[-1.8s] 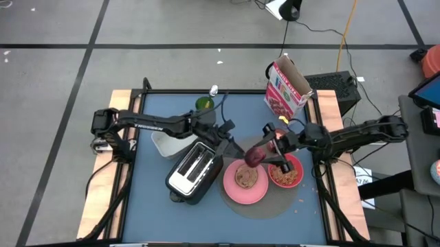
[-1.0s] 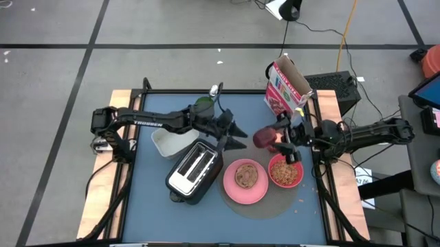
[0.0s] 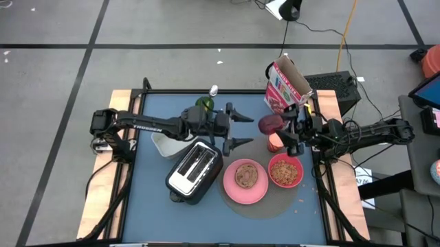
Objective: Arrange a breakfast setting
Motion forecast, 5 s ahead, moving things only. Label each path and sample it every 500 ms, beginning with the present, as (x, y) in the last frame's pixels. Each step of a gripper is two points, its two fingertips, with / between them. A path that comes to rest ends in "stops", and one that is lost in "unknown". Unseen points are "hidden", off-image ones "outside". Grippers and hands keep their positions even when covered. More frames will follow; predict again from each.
dark red apple: (271, 124) (271, 124) (271, 124) (270, 123) (264, 122) (255, 122) stops
robot's left gripper: (254, 121)/(253, 140) (253, 117)/(254, 140) (253, 116)/(254, 138) (252, 113)/(255, 137) (252, 113)/(255, 136) (252, 112)/(255, 136) (252, 115)/(254, 133) stops
robot's right gripper: (277, 128)/(276, 114) (277, 128)/(276, 114) (277, 128)/(277, 113) (277, 127)/(277, 112) (270, 127)/(271, 113) (258, 128)/(260, 113) (259, 128)/(261, 113) (258, 128)/(260, 113) (258, 128)/(260, 113) (256, 131)/(258, 112) (254, 137)/(256, 113)

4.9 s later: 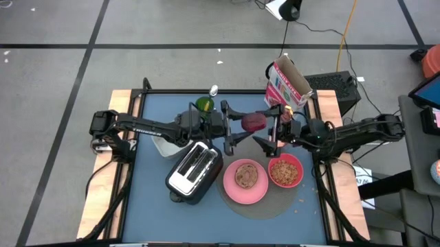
dark red apple: (254, 122) (252, 117) (245, 103) (246, 114) (245, 128) (244, 133) stops
robot's left gripper: (252, 116)/(254, 132) (248, 113)/(251, 126) (239, 101)/(244, 110) (239, 113)/(246, 118) (238, 129)/(246, 131) (236, 133)/(245, 135) (237, 137)/(245, 139) (238, 136)/(246, 138) stops
robot's right gripper: (254, 135)/(257, 112) (264, 140)/(265, 117) (271, 141)/(272, 118) (269, 142)/(270, 119) (268, 143)/(269, 121) (266, 145)/(266, 123) (251, 147)/(253, 127) (245, 145)/(248, 126) (242, 145)/(246, 127) (243, 139)/(247, 125) (244, 138)/(247, 126)

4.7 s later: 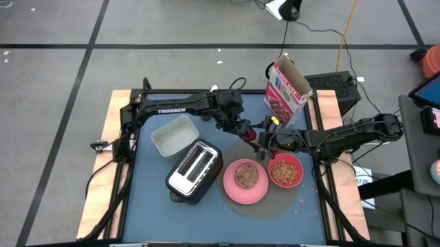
dark red apple: (247, 134) (247, 134) (247, 134) (247, 132) (247, 130) (245, 130) (246, 126) (251, 122) (250, 127) (246, 129) (243, 130)
robot's left gripper: (241, 136)/(249, 138) (241, 135)/(249, 137) (241, 135)/(249, 137) (240, 132)/(248, 138) (229, 125)/(236, 135) (211, 123)/(216, 138) (223, 122)/(225, 138) (231, 122)/(231, 140) (238, 122)/(237, 141) stops
robot's right gripper: (244, 139)/(247, 126) (244, 138)/(247, 126) (244, 138)/(247, 126) (244, 138)/(247, 126) (245, 136)/(248, 124) (244, 133)/(248, 121) (244, 132)/(248, 119) (253, 128)/(255, 114) (254, 133)/(254, 118) (249, 135)/(249, 121) (244, 136)/(245, 122)

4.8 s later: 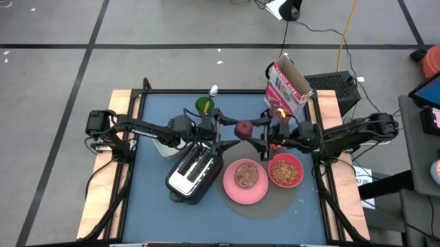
dark red apple: (243, 130) (242, 130) (241, 130) (240, 130) (240, 131) (241, 132) (240, 135) (240, 139) (240, 141) stops
robot's left gripper: (241, 123)/(240, 142) (241, 124)/(240, 142) (241, 127)/(240, 139) (241, 127)/(240, 139) (241, 127)/(241, 139) (241, 129)/(241, 140) (241, 134)/(241, 145) (240, 136)/(240, 147) (238, 138)/(239, 148) stops
robot's right gripper: (245, 136)/(246, 122) (242, 137)/(243, 123) (242, 137)/(243, 123) (242, 139)/(242, 121) (242, 142)/(243, 122) (255, 144)/(255, 124) (269, 140)/(268, 120) (258, 137)/(258, 118) (243, 141)/(244, 123) (245, 145)/(244, 128) (240, 147)/(240, 129)

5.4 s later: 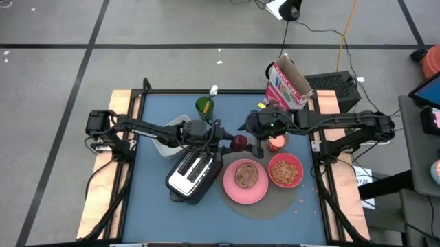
robot's left gripper: (237, 139)/(238, 150) (237, 139)/(238, 149) (237, 139)/(238, 149) (237, 139)/(238, 149) (237, 139)/(238, 149) (237, 139)/(238, 149) (238, 138)/(238, 149) (237, 136)/(238, 151) (236, 131)/(238, 146) (235, 124)/(238, 138) (233, 118)/(237, 131)

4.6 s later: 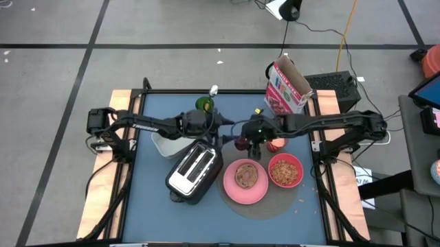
robot's left gripper: (235, 123)/(237, 137) (233, 115)/(236, 128) (229, 105)/(233, 118) stops

